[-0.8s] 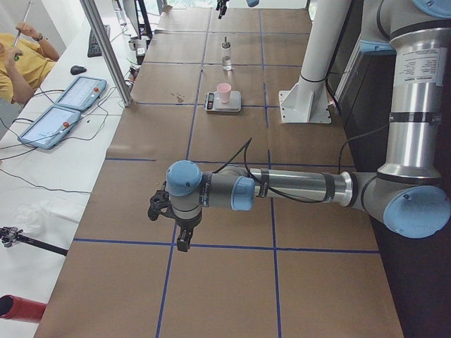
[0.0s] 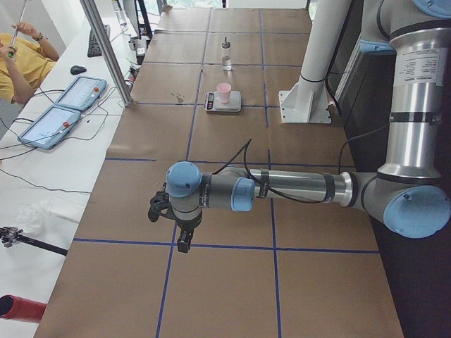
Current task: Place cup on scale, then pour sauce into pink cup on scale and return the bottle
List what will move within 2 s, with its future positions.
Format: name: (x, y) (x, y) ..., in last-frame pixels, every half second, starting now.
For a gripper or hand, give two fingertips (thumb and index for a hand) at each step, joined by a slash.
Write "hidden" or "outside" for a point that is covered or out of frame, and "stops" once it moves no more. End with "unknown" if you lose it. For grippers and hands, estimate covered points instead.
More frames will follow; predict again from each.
thin rod with green handle: (18, 27) (8, 29) (5, 33) (8, 37) (11, 41)
hand on the left: (11, 46)/(16, 51) (9, 45)/(14, 51) (11, 46)/(15, 52) (16, 49)/(19, 55) (21, 52)/(22, 58)
hand on the right: (17, 28)/(13, 26) (26, 34)/(23, 30) (31, 37)/(28, 33) (31, 38)/(29, 34) (32, 39)/(30, 36)
robot's left gripper: (187, 247)/(195, 222) (187, 246)/(195, 221) (184, 244)/(192, 219) (180, 242)/(190, 218) (179, 241)/(189, 216)

